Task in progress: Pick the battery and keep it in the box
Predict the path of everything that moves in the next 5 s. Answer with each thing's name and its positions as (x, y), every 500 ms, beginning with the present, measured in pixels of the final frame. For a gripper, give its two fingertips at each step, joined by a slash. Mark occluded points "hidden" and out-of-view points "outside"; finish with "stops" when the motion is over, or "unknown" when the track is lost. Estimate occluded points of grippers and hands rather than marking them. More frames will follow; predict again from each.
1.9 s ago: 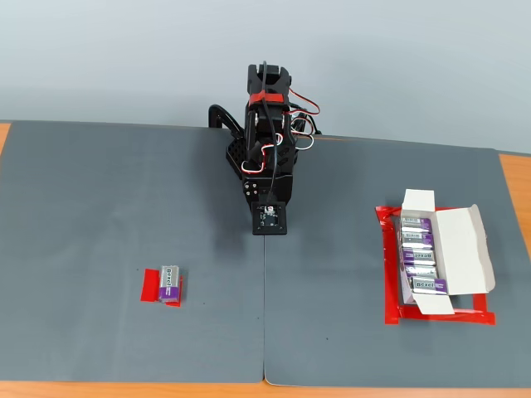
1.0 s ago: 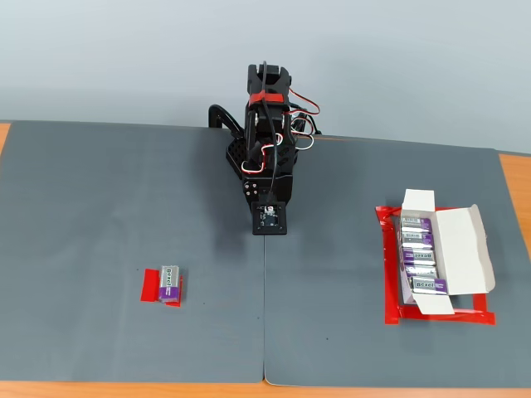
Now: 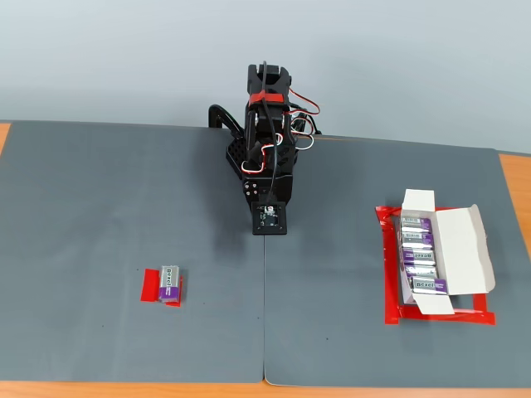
black robot gripper: (265, 231)/(271, 231) (265, 231)/(271, 231) (266, 226)/(272, 226) (239, 232)/(245, 233) (202, 251)/(209, 253) (169, 265)/(183, 267) (146, 273)/(185, 274) (154, 278)/(190, 280) (157, 280)/(188, 282) (154, 281)/(183, 284) (163, 282)/(185, 283)

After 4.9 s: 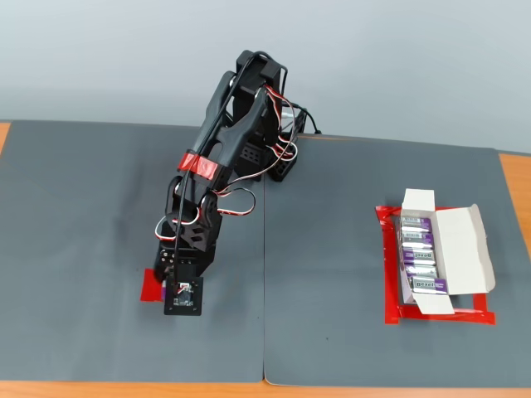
purple and silver 9V battery: (172, 284) (185, 282) (199, 281) (248, 270) (351, 246) (435, 226) (429, 233) (425, 239) (427, 242) (426, 248) (422, 256)
black robot gripper: (160, 282)/(183, 284) (172, 281)/(197, 282) (184, 279)/(211, 281) (232, 271)/(257, 269) (337, 253)/(351, 241) (422, 238)/(428, 218) (420, 244)/(424, 225) (418, 250)/(422, 232) (419, 254)/(423, 235) (420, 259)/(424, 237) (430, 247)/(433, 230)

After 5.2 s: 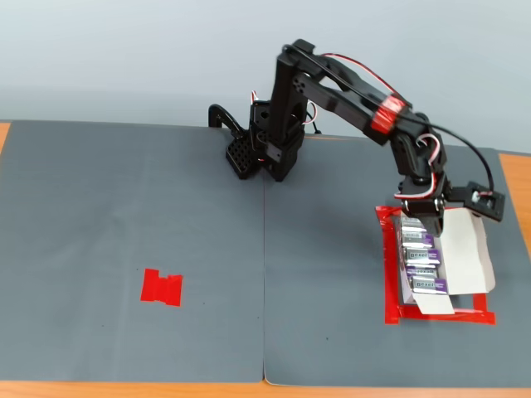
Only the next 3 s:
black robot gripper: (436, 236)/(440, 226) (401, 228)/(406, 225) (345, 232)/(350, 230) (288, 236)/(295, 236) (268, 247)/(274, 248) (265, 243)/(271, 244) (268, 237)/(274, 237)

